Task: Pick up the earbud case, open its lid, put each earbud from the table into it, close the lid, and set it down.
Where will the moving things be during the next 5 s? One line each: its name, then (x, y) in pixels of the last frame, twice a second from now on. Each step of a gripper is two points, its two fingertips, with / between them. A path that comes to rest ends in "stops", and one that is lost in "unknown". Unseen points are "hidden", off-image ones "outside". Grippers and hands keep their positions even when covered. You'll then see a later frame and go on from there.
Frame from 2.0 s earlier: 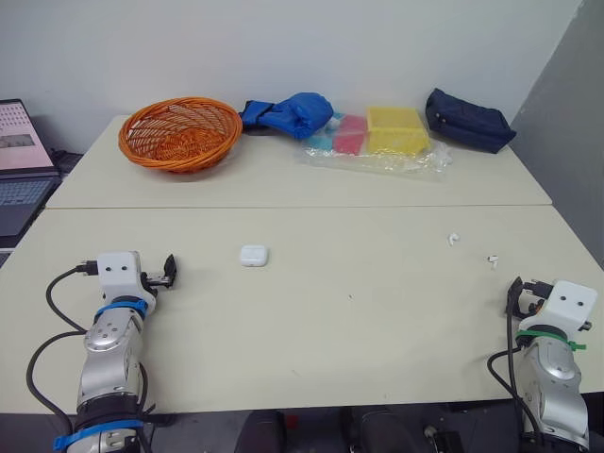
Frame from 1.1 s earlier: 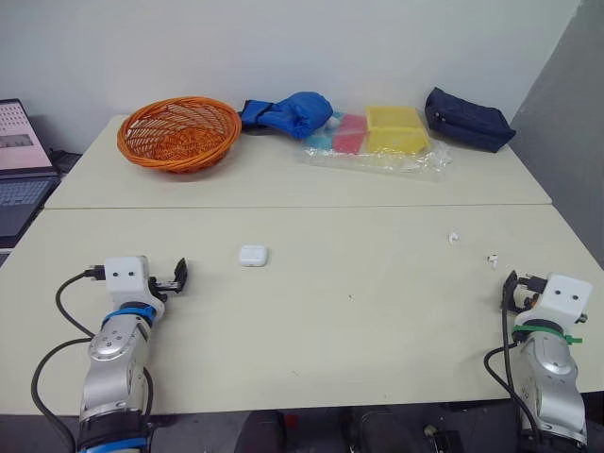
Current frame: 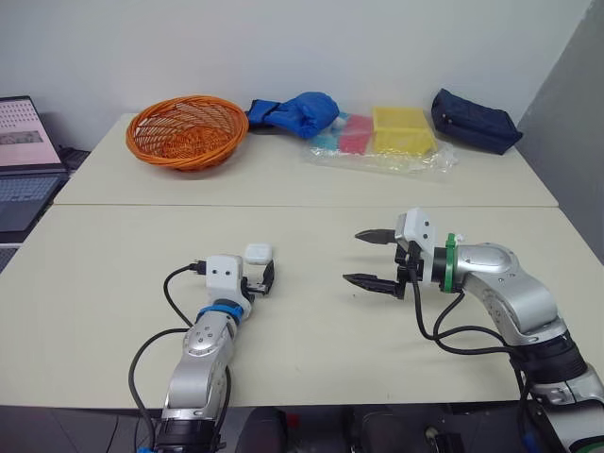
white earbud case: (259, 254) (262, 253) (265, 252) (267, 252) (267, 251) (266, 252) (265, 252) (300, 194) (331, 202) (336, 213) (338, 212)
left gripper: (272, 260)/(233, 259) (277, 250)/(245, 249) (277, 251)/(253, 248) (277, 254)/(259, 247) (285, 259)/(257, 239) (282, 260)/(256, 243) (279, 260)/(255, 242) (307, 210)/(297, 177) (332, 220)/(335, 181) (336, 231)/(343, 195) (338, 230)/(344, 194)
right gripper: (343, 276)/(355, 236) (343, 271)/(356, 232) (346, 268)/(359, 229) (348, 266)/(363, 227) (350, 272)/(363, 232) (353, 269)/(367, 230) (351, 265)/(366, 226) (328, 239)/(344, 207) (309, 229)/(325, 207) (308, 228)/(329, 208) (320, 225)/(334, 213)

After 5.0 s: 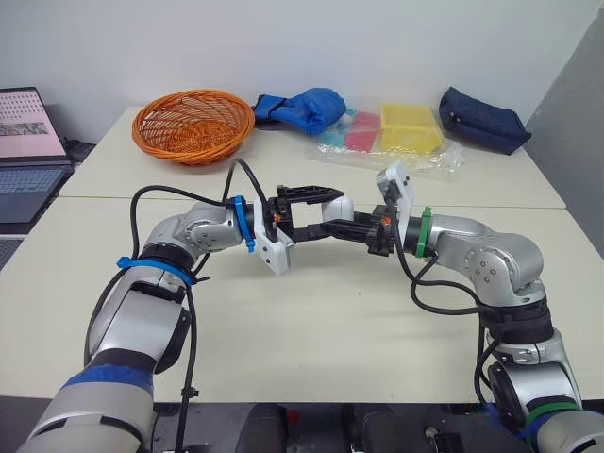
white earbud case: (338, 211) (339, 213) (347, 222) (342, 226) (335, 224) (333, 224) (331, 224) (324, 215) (325, 207) (330, 213) (332, 214)
left gripper: (338, 229)/(343, 193) (340, 237)/(344, 195) (319, 241)/(329, 196) (325, 233)/(332, 208) (328, 230)/(336, 210) (329, 230)/(333, 213) (329, 232)/(331, 215) (324, 225)/(316, 209) (329, 218)/(316, 206) (334, 225)/(320, 210) (337, 226)/(321, 213)
right gripper: (320, 225)/(334, 213) (321, 225)/(336, 214) (335, 232)/(353, 220) (333, 236)/(351, 223) (327, 233)/(345, 221) (325, 232)/(343, 220) (324, 233)/(343, 219) (339, 250)/(357, 210) (345, 203)/(368, 160) (333, 218)/(348, 173) (336, 213)/(353, 170)

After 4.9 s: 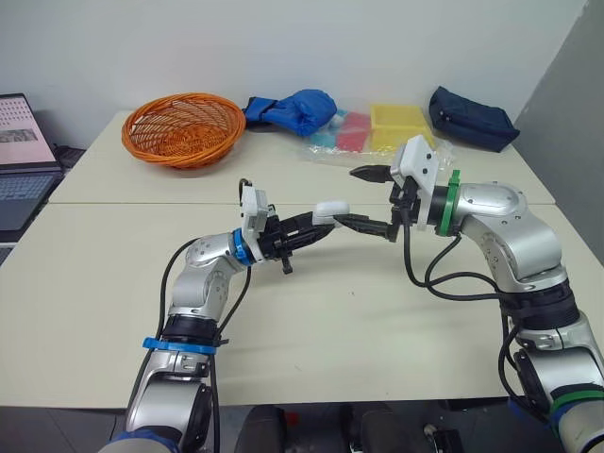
white earbud case: (330, 213) (338, 215) (314, 192) (313, 193) (313, 190) (314, 195) (320, 202) (324, 207) (327, 208) stops
white earbud: hidden hidden hidden hidden hidden hidden hidden (502, 327) (540, 340) (543, 343) (545, 346)
left gripper: (335, 226)/(320, 212) (343, 229)/(327, 215) (323, 203)/(306, 196) (322, 206)/(305, 198) (322, 202)/(304, 194) (322, 207)/(304, 200) (328, 214)/(310, 206) (333, 219)/(315, 211) (336, 220)/(316, 212) (337, 222)/(318, 215) (338, 225)/(319, 217)
right gripper: (333, 217)/(349, 173) (348, 198)/(367, 160) (441, 218)/(478, 209) (440, 225)/(468, 223) (443, 231)/(462, 231) (445, 253)/(458, 246) (468, 299)/(474, 290) (497, 333)/(498, 322) (535, 347)/(535, 335) (539, 350)/(540, 338) (542, 353)/(545, 341)

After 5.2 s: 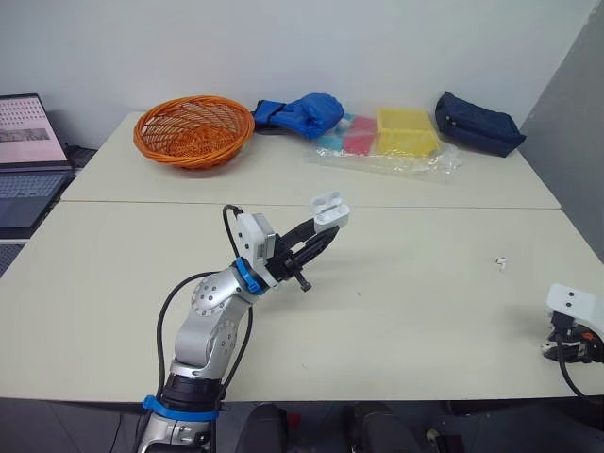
white earbud case: (329, 212) (329, 212) (328, 212) (333, 209) (331, 202) stops
white earbud: (546, 347) (527, 339) (508, 331) (343, 182) (332, 184) (330, 193) (331, 197) (330, 200) stops
white earbud: (501, 262) (495, 260) (490, 258) hidden hidden hidden hidden hidden hidden hidden hidden
left gripper: (339, 226)/(320, 218) (338, 226)/(319, 218) (338, 226)/(319, 218) (342, 220)/(323, 212) (343, 212)/(325, 205) stops
right gripper: (544, 354)/(547, 343) (524, 345)/(528, 335) (505, 337)/(510, 327) (333, 189)/(343, 178) (324, 187)/(335, 178) (322, 198)/(333, 190) (320, 201)/(335, 188) (353, 205)/(371, 189) (435, 219)/(452, 208) (487, 257)/(505, 254) (485, 254)/(502, 253)

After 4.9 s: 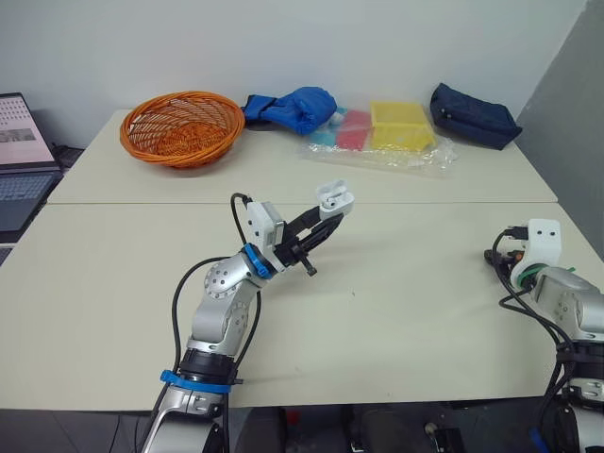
white earbud: hidden hidden hidden (528, 319) hidden (533, 327) (532, 327) (531, 325) (530, 323) (528, 321) (375, 161)
right gripper: (485, 253)/(503, 252) (487, 259)/(499, 256) (500, 287)/(507, 280) (517, 320)/(517, 309) (520, 328)/(521, 311) (529, 334)/(532, 316) (533, 336)/(536, 320) (530, 334)/(533, 319) (526, 331)/(531, 318) (524, 327)/(528, 316) (365, 168)/(377, 156)

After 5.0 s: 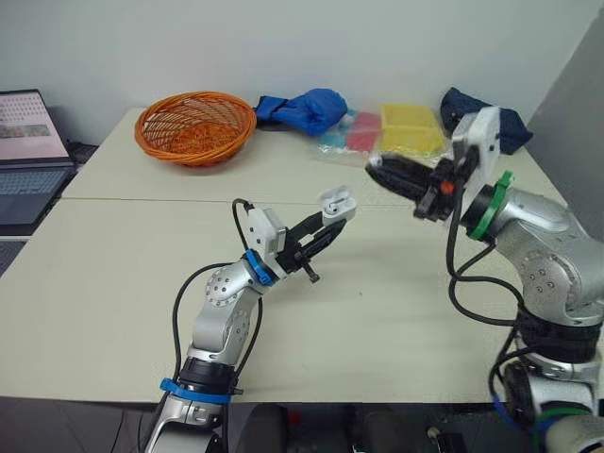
white earbud case: (338, 206) (338, 202) (339, 202) (340, 203) (340, 204) (342, 206) (345, 211) (349, 215) (345, 227) (339, 246) (335, 260)
white earbud: (375, 161) (352, 182) (352, 187) (353, 193) (350, 199) hidden hidden hidden hidden hidden hidden
left gripper: (346, 220)/(327, 211) (348, 214)/(328, 207) (350, 216)/(330, 208) (350, 217)/(330, 210) (349, 218)/(330, 210) (351, 219)/(331, 211) (353, 222)/(334, 212) (355, 224)/(337, 214) (350, 236)/(334, 226) (344, 253)/(331, 246) (341, 264)/(332, 259)
right gripper: (365, 168)/(377, 156) (343, 186)/(356, 176) (343, 191)/(356, 180) (350, 186)/(364, 174) (364, 167)/(382, 150) (365, 166)/(381, 150) (356, 177)/(367, 166) (348, 188)/(353, 183) (358, 215)/(368, 196) (373, 261)/(388, 219) (370, 304)/(379, 257)

